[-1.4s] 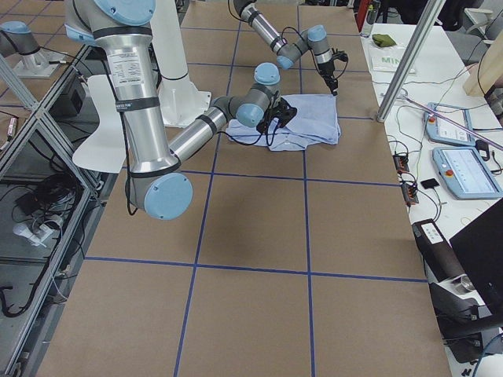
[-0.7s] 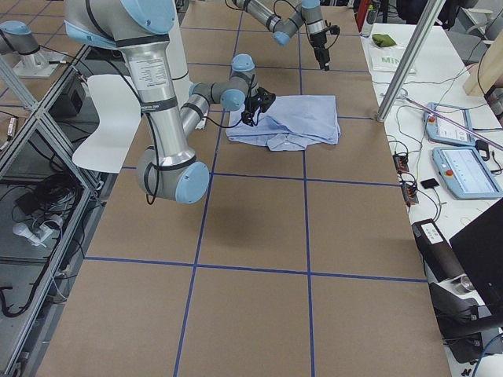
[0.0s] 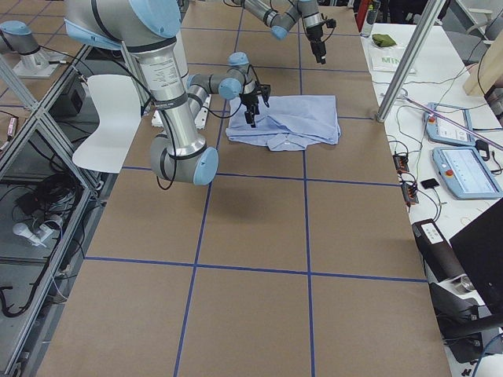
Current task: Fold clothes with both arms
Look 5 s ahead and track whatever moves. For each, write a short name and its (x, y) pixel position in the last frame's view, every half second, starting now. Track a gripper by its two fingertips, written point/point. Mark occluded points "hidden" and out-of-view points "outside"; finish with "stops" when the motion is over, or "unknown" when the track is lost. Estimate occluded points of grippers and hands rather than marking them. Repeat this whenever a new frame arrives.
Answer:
robot's right gripper: (257, 115)/(254, 127) (261, 127)/(260, 138) (259, 140)/(259, 152) (253, 147)/(251, 159) (252, 125)/(243, 137) (243, 120)/(229, 131) (242, 127)/(228, 137) (242, 130)/(230, 138) (239, 133)/(232, 138) (236, 133)/(235, 133) (236, 130)/(235, 130)

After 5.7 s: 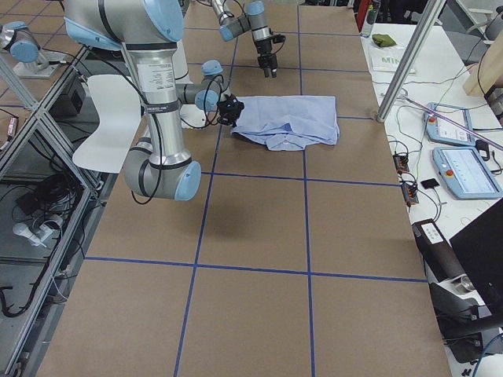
light blue shirt: (285, 121) (285, 121) (285, 121) (285, 121) (281, 120) (275, 119) (276, 117) (283, 116) (288, 117) (293, 117) (294, 117)
robot's left gripper: (262, 81)/(268, 81) (239, 94)/(246, 96) (236, 98)/(241, 99) (237, 100)/(238, 100) (234, 82)/(235, 82) (236, 63)/(236, 63) (270, 68)/(270, 68) (292, 74)/(293, 74) (311, 85)/(311, 85) (321, 76)/(328, 77) (324, 61)/(330, 63)
robot's right gripper: (235, 128)/(235, 128) (235, 127)/(235, 128) (235, 127)/(235, 128) (235, 127)/(235, 127) (229, 116)/(228, 116) (230, 100)/(230, 101) (265, 105)/(265, 105) (295, 110)/(295, 110) (310, 119)/(309, 119) (330, 120)/(323, 128) (344, 130)/(336, 144)

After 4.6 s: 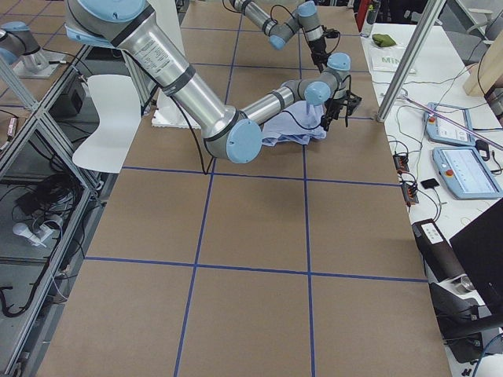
robot's left gripper: (322, 73)/(330, 75) (324, 56)/(329, 58) (324, 28)/(323, 32) (318, 4)/(313, 12) outside/(306, 2) outside/(300, 1) outside/(297, 2) stops
robot's right gripper: (334, 120)/(326, 130) (346, 134)/(339, 149) (354, 159)/(351, 177) (348, 195)/(349, 218) (320, 213)/(322, 237) (311, 214)/(312, 238) (304, 218)/(305, 242) (299, 221)/(299, 246) (298, 225)/(298, 249) stops

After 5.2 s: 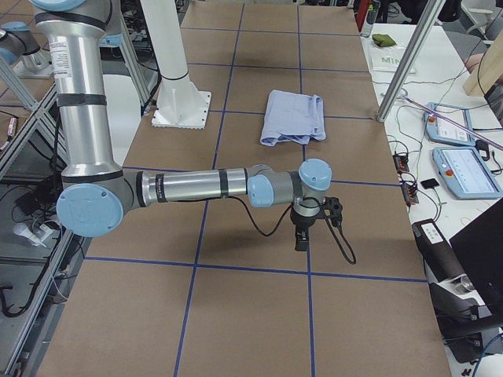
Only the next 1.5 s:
robot's right gripper: (295, 224)/(298, 248) (291, 220)/(294, 243) (291, 216)/(295, 239) (291, 211)/(294, 233)

